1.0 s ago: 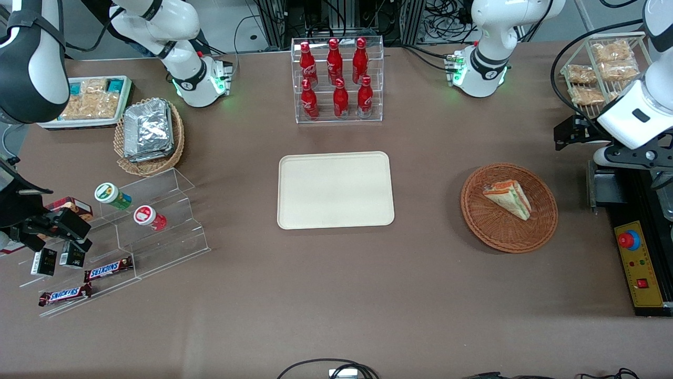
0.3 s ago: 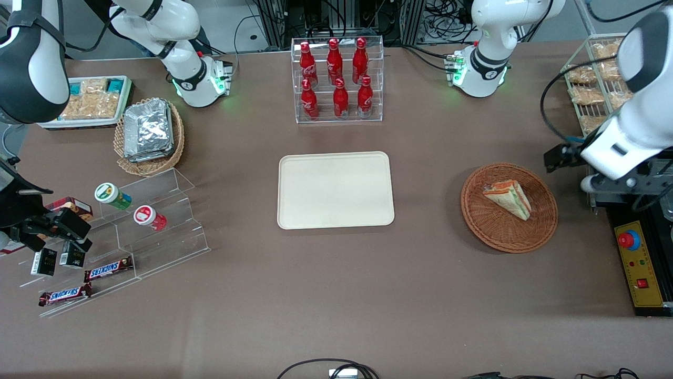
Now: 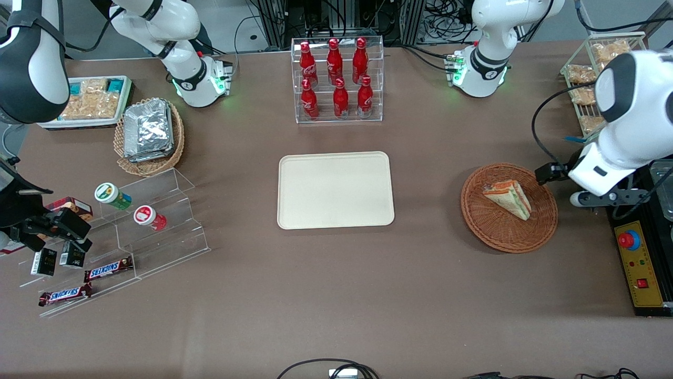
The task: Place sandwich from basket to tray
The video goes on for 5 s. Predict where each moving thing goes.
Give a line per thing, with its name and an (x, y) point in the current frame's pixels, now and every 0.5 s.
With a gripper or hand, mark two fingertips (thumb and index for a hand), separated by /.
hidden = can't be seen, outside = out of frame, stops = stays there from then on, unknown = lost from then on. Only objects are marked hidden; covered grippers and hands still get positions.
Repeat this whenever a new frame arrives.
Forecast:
wrapped triangular sandwich: (509, 198) (509, 198) (509, 198) (509, 198) (509, 198) (509, 198) (514, 195) (495, 195) (447, 195) (400, 189) (372, 184)
human hand: outside outside (209, 13)/(205, 19) (229, 16)/(224, 23) (261, 22)/(256, 29) (285, 27)/(279, 34) (339, 13)/(334, 19) (404, 14)/(398, 20) (453, 20)/(447, 26) outside (565, 31)/(568, 38)
gripper: (541, 182)/(579, 180) (518, 191)/(549, 181) (511, 194)/(537, 180) (506, 198)/(526, 181) (499, 202)/(518, 185) (503, 199)/(511, 191) (515, 192)/(520, 187) (493, 188)/(499, 185) (439, 184)/(446, 182) (393, 176)/(400, 176) (367, 172)/(373, 173)

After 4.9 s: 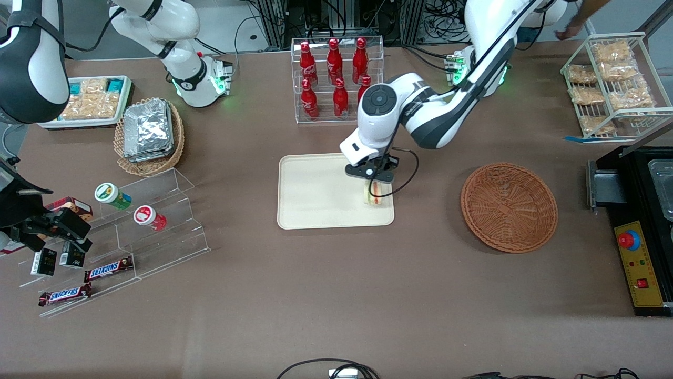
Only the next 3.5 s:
human hand: (558, 32)/(562, 39) (594, 28)/(596, 35) outside outside outside outside outside outside
gripper: (370, 171)/(376, 172) (363, 173)/(369, 174) (358, 173)/(371, 176) (352, 178)/(379, 181) (391, 205)/(422, 198) (432, 212)/(465, 198) (477, 197)/(514, 186) (543, 154)/(587, 152)

